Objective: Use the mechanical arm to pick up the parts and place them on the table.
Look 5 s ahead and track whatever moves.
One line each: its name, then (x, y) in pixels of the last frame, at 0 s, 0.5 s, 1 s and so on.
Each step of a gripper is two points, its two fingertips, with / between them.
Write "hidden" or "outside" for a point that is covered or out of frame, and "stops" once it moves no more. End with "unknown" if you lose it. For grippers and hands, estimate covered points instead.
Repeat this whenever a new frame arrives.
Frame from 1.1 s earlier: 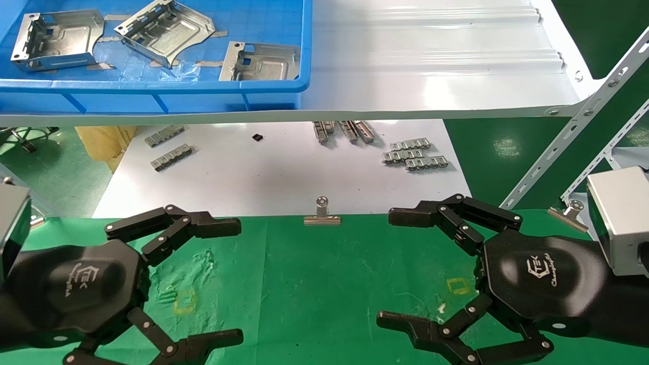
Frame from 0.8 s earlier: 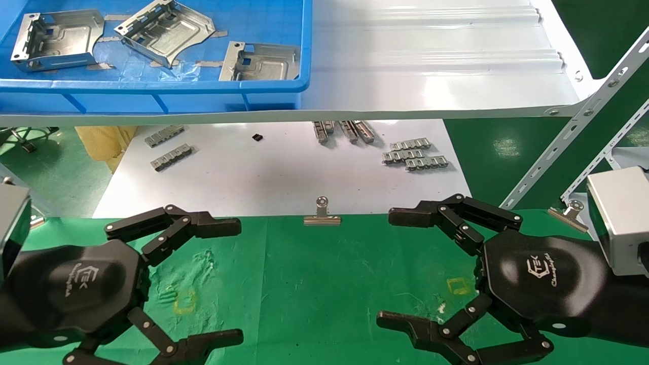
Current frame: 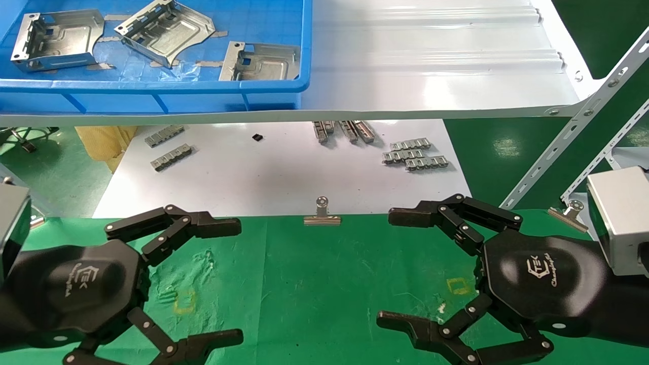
robot's left gripper: (229, 332)/(229, 241) (229, 332)/(229, 241) (229, 332)/(229, 241) (229, 332)/(229, 241) (229, 332)/(229, 241) (229, 332)/(229, 241) (229, 332)/(229, 241) (229, 332)/(229, 241) (230, 289)/(225, 206) (216, 46)/(186, 2) outside
robot's right gripper: (382, 320)/(389, 217) (382, 320)/(389, 217) (382, 320)/(389, 217) (382, 320)/(389, 217) (379, 315)/(385, 221) (370, 294)/(375, 233) (366, 272)/(368, 251) (366, 264)/(366, 259) (366, 264)/(366, 259) (366, 266)/(366, 257) (366, 281)/(370, 244)

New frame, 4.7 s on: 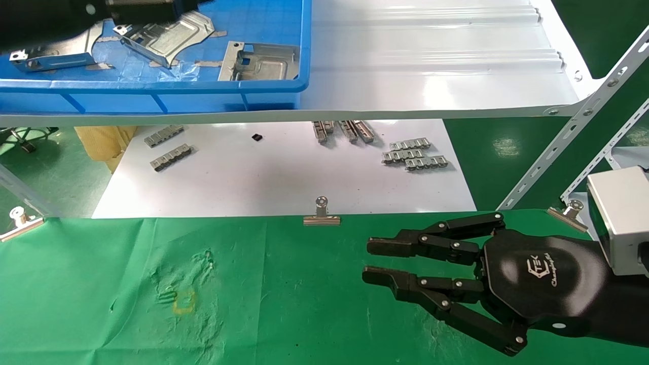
silver sheet metal bracket: (165, 31) (165, 31) (166, 31) (168, 28) (196, 26) (234, 80) (234, 204) (185, 278) (180, 294) (180, 298) (180, 300)
robot's left gripper: outside (169, 10)/outside (162, 20)/(128, 3) (154, 18)/(135, 8) outside (228, 26)/(225, 18) (220, 176)/(219, 168) (188, 249)/(188, 242) (182, 270)/(183, 263) (187, 271)/(188, 259) (189, 274)/(185, 247)
robot's right gripper: (366, 270)/(367, 253) (369, 291)/(373, 236) (377, 312)/(384, 222) (382, 320)/(388, 218) stops

